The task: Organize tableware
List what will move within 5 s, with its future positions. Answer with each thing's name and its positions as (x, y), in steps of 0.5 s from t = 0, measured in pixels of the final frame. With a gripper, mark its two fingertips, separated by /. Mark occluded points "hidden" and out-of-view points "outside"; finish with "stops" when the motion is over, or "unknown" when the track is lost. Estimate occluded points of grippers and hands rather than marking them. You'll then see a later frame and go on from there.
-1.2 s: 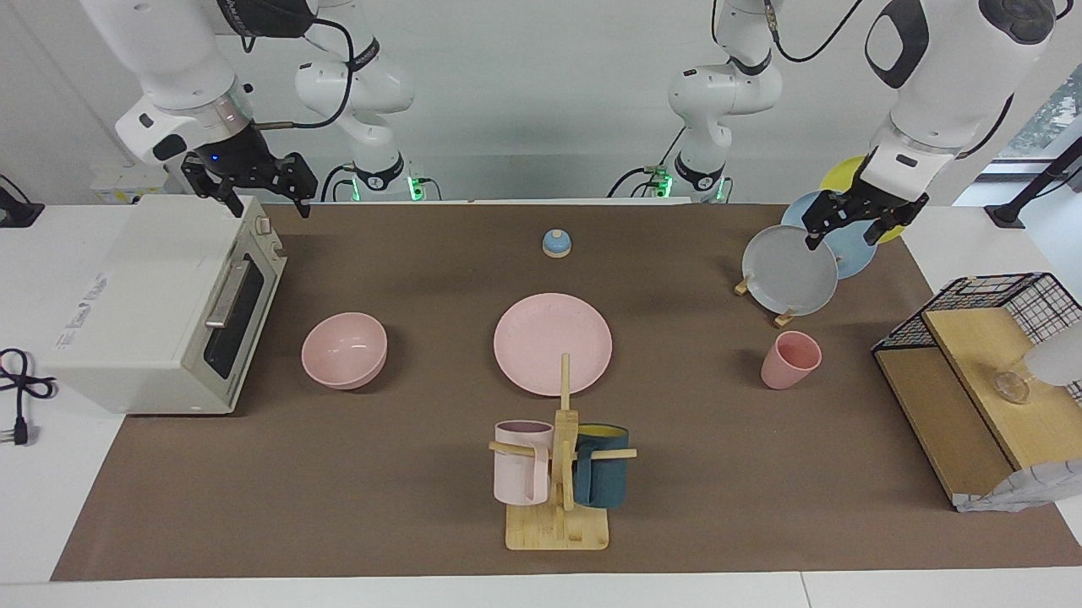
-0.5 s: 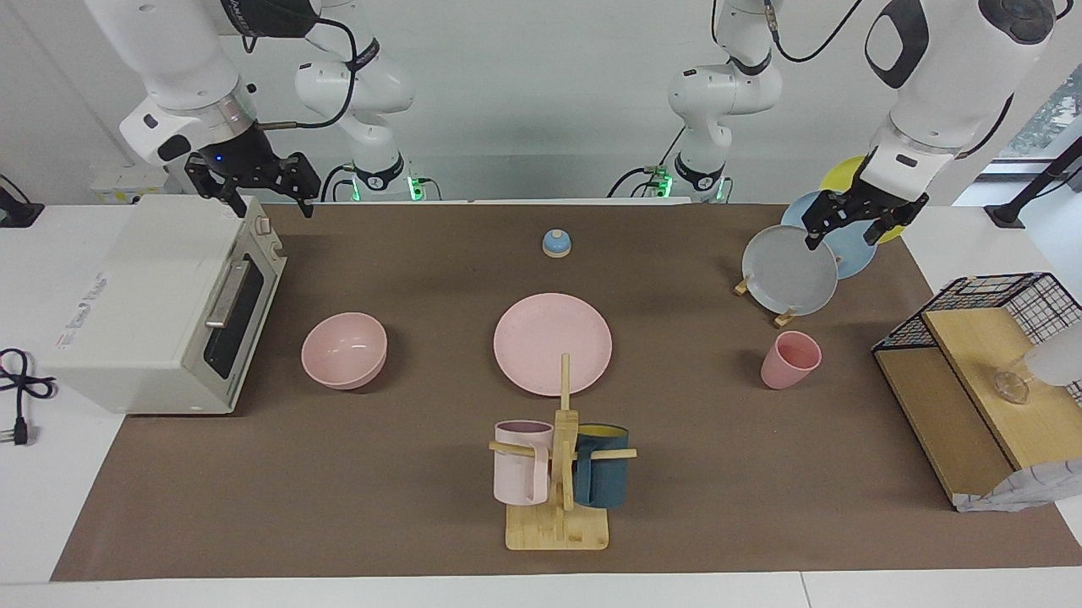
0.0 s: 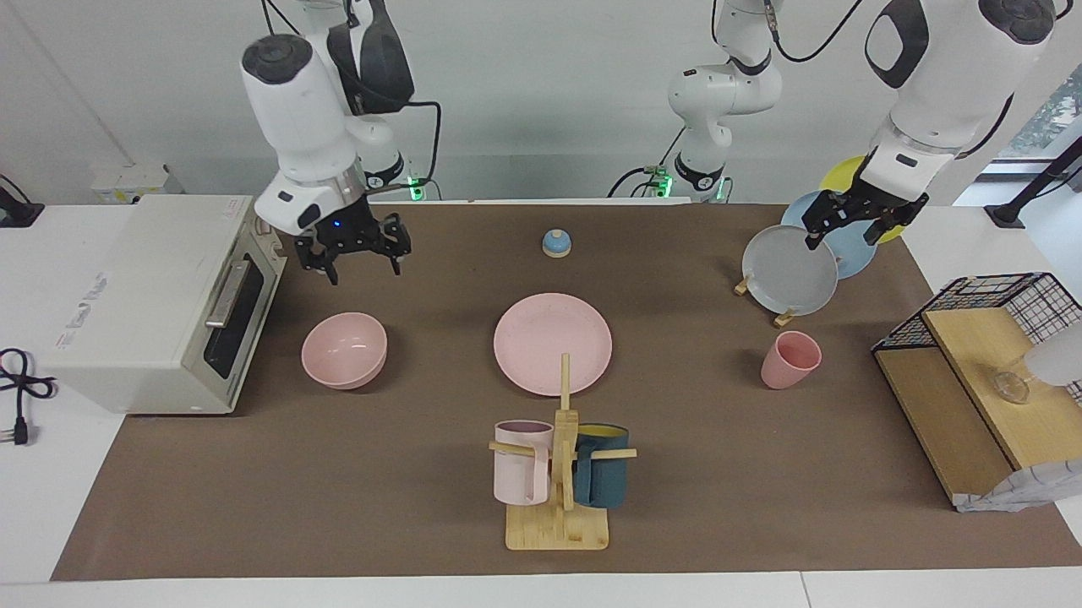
pink bowl: (345, 351) (345, 351) (348, 350) (400, 334) (540, 300) (552, 318) stops
pink handleless cup: (790, 360) (790, 360) (790, 360) (790, 360) (790, 360) (790, 360) (790, 360) (790, 360) (787, 357) (752, 327) (601, 292)
robot's left gripper: (814, 245)/(868, 240) (814, 245)/(868, 240) (814, 245)/(868, 240) (814, 246)/(868, 240) (795, 309)/(846, 302) (772, 368)/(817, 358) (760, 369)/(803, 359) (760, 369)/(782, 365) (774, 368)/(776, 368) (733, 326)/(735, 326) (569, 291)/(572, 290)
robot's right gripper: (336, 281)/(394, 272) (362, 333)/(410, 326) (385, 343)/(399, 340) (429, 325)/(432, 324) (582, 301)/(585, 301) (586, 320)/(588, 319) (593, 317)/(595, 317) (586, 323)/(595, 321) (542, 306)/(590, 303) (364, 241)/(426, 241) (306, 222)/(367, 224)

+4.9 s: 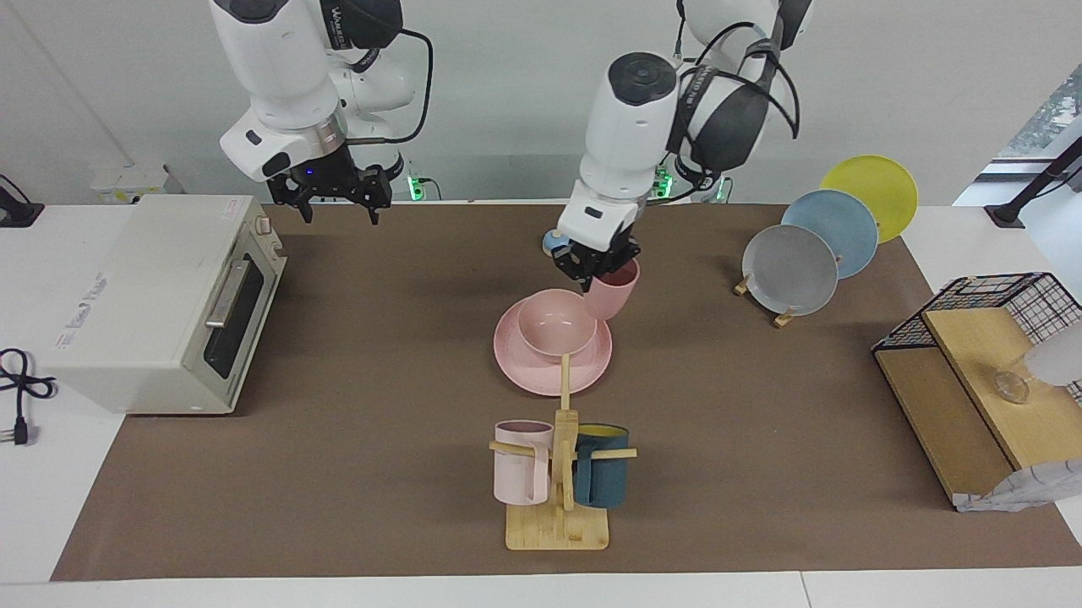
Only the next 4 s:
pink handleless cup: (610, 289) (563, 311) (562, 318) stops
robot's left gripper: (585, 291)/(587, 290) (540, 323)/(542, 322) (540, 333)/(542, 332) (537, 335)/(539, 334) (527, 337)/(555, 327) (608, 288)/(655, 271) (788, 212)/(841, 202) (822, 222)/(875, 216) (799, 227)/(853, 222)
robot's right gripper: (310, 219)/(372, 221) (290, 223)/(350, 224) (283, 222)/(343, 223) (273, 219)/(334, 221) (260, 217)/(321, 220) stops

